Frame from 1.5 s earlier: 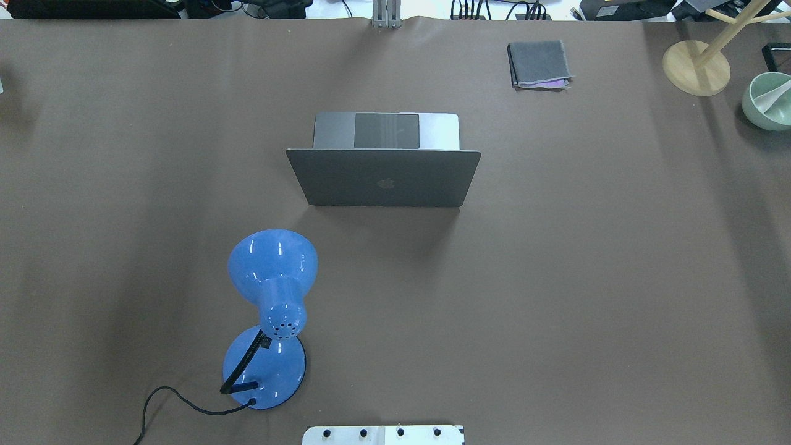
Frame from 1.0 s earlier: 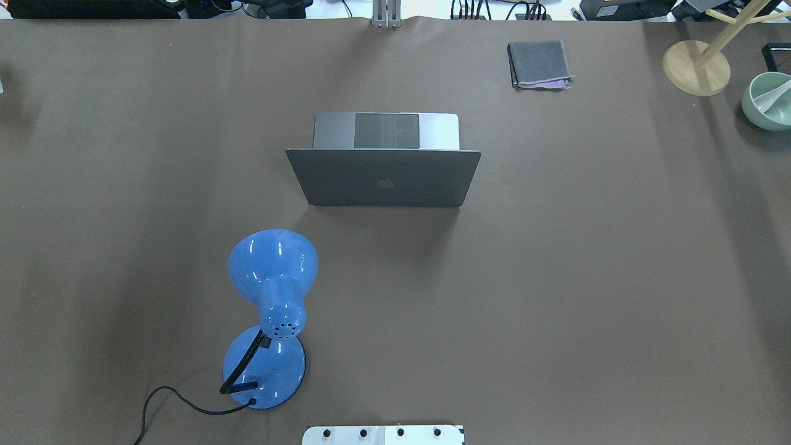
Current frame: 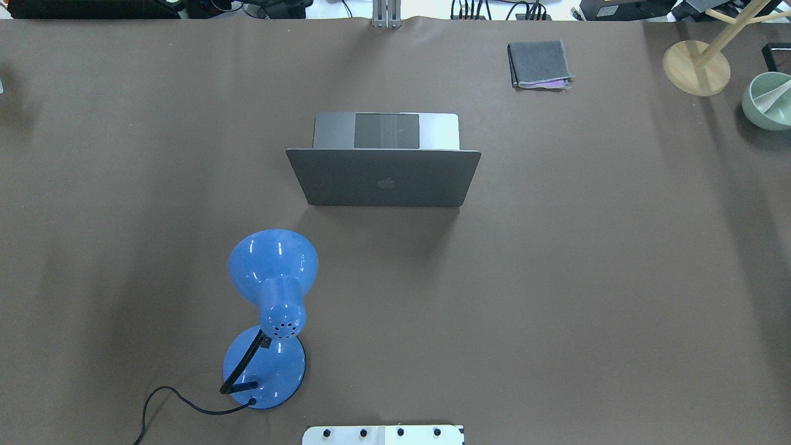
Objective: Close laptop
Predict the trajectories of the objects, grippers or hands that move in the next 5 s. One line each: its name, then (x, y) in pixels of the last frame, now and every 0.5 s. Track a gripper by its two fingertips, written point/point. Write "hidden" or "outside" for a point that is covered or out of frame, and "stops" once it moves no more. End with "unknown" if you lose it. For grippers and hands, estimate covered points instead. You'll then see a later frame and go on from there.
robot's left gripper: outside outside outside outside (25, 62)/(49, 70) (103, 90)/(103, 90) (165, 134)/(165, 134) (233, 170)/(233, 170) (289, 192)/(289, 192) (326, 202)/(326, 202) (326, 193)/(326, 193)
robot's right gripper: outside outside outside outside (725, 134)/(747, 133) (670, 158)/(670, 158) (607, 185)/(607, 185) (533, 198)/(533, 198) (503, 212)/(503, 212) (499, 217)/(499, 217) (489, 214)/(489, 214)

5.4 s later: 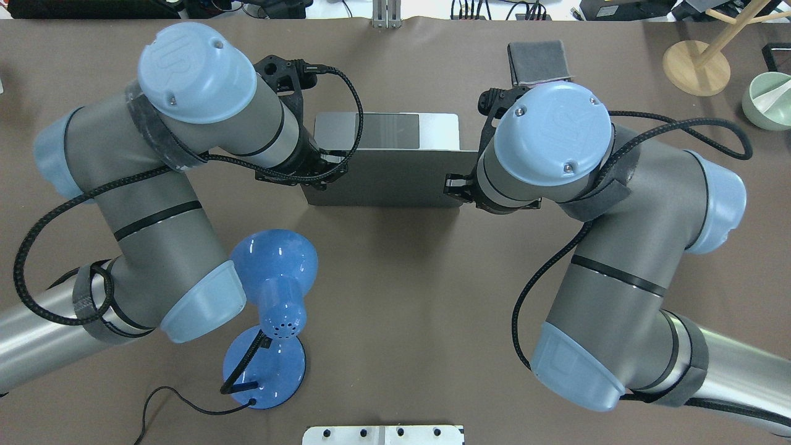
robot's left gripper: (322, 183)/(322, 183) (320, 170)/(320, 170) (315, 163)/(315, 163) (314, 143)/(314, 143) (317, 110)/(317, 110) (315, 96)/(316, 96) (314, 91)/(314, 91) (310, 92)/(310, 92) (314, 97)/(314, 97) (318, 108)/(319, 108) (320, 115)/(320, 115)
robot's right gripper: (481, 201)/(481, 201) (471, 173)/(471, 173) (459, 151)/(459, 151) (454, 133)/(454, 133) (451, 120)/(451, 120) (447, 109)/(447, 109) (438, 98)/(438, 98) (438, 97)/(438, 97) (440, 100)/(440, 100) (440, 104)/(440, 104) (438, 112)/(438, 112)

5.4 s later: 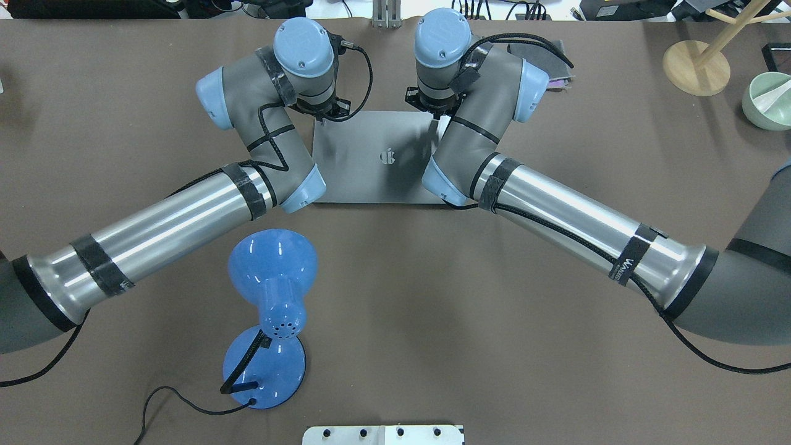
robot's left gripper: (320, 117)/(321, 117) (325, 114)/(325, 114) (334, 100)/(342, 101) (284, 90)/(334, 96) (159, 62)/(217, 75) outside/(29, 72) outside outside outside outside outside
robot's right gripper: (436, 115)/(436, 115) (433, 109)/(433, 109) (444, 102)/(445, 102) (499, 101)/(533, 103) (621, 122)/(678, 116) outside outside outside outside outside outside

